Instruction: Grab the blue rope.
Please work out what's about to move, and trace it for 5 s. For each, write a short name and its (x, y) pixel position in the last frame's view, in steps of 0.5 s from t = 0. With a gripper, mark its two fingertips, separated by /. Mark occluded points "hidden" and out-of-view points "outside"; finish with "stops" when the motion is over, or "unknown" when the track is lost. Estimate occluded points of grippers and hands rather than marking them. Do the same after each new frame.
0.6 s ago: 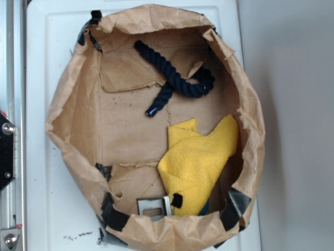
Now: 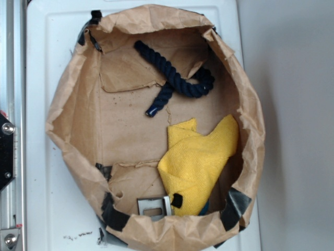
black robot gripper: outside outside (67, 123)/(94, 114) (70, 122)/(97, 113) (97, 115)/(122, 102) (134, 105)/(156, 90) (160, 99)/(180, 84) (161, 100)/(181, 85) (158, 100)/(178, 86) (157, 99)/(176, 86) (157, 97)/(176, 83)

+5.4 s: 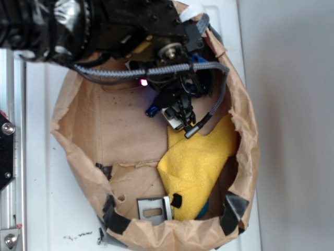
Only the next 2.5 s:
dark blue rope: (176, 79) (176, 79) (176, 80) (175, 80) (175, 80) (166, 71)
black robot gripper: (157, 97)/(176, 83) (156, 99)/(175, 87) (157, 98)/(173, 91) (159, 96)/(169, 93) (157, 95)/(166, 92) (141, 81)/(151, 77)

